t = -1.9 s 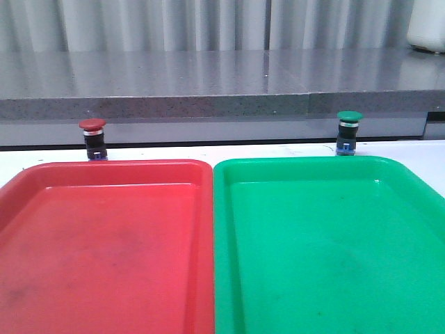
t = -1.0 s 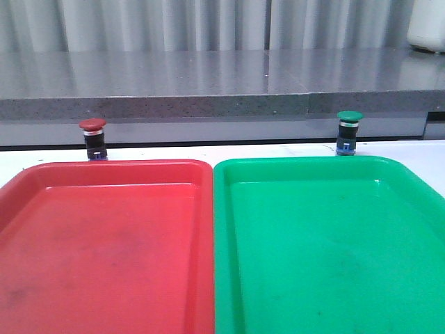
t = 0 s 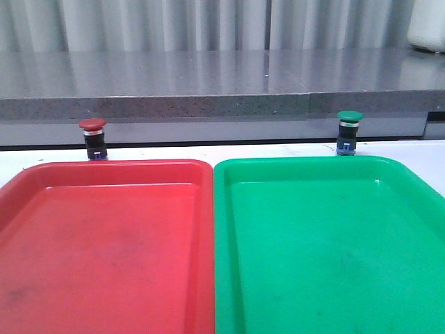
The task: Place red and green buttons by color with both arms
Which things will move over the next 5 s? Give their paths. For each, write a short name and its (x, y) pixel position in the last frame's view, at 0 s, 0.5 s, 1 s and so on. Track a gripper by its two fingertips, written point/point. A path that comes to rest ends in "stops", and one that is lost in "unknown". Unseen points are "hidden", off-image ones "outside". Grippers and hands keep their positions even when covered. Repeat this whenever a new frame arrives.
red push button: (94, 140) (94, 140) (94, 140) (94, 140) (94, 140) (94, 140) (94, 140) (94, 140) (94, 132) (85, 100) (87, 134)
robot's left gripper: outside outside outside outside outside/(47, 47) (61, 101)/(102, 105) (79, 127)/(116, 132) (88, 140)/(120, 145) (95, 140)/(114, 143) (79, 84)/(100, 88) (12, 41)/(40, 45)

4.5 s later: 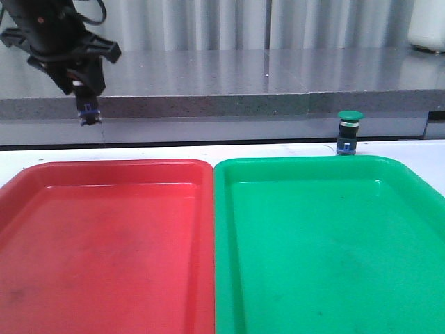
red push button: (85, 99) (87, 133) (90, 167) (92, 202) (94, 212) (95, 223) stops
robot's left gripper: (80, 89)/(101, 92) (13, 40)/(41, 44) (62, 137)/(88, 146) (100, 195)/(123, 206) (104, 219)/(127, 232) (96, 219)/(134, 240) (83, 121)/(127, 137) outside outside stops

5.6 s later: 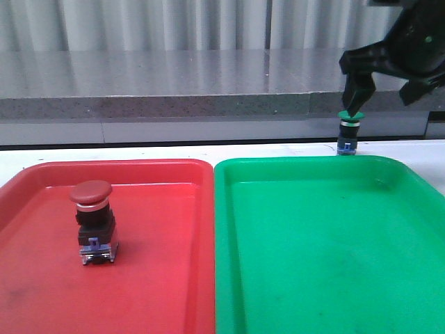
green push button: (348, 133) (348, 133) (350, 132) (361, 136) (373, 139) (384, 143) (350, 183) (341, 203) (339, 209) stops
robot's right gripper: (350, 105)/(396, 103) (324, 129)/(362, 127) (331, 131)/(352, 130) (335, 108)/(356, 107) (359, 65)/(386, 63) (347, 135)/(376, 126) (314, 182)/(340, 173) (303, 209)/(329, 199) (303, 171)/(351, 155) outside outside

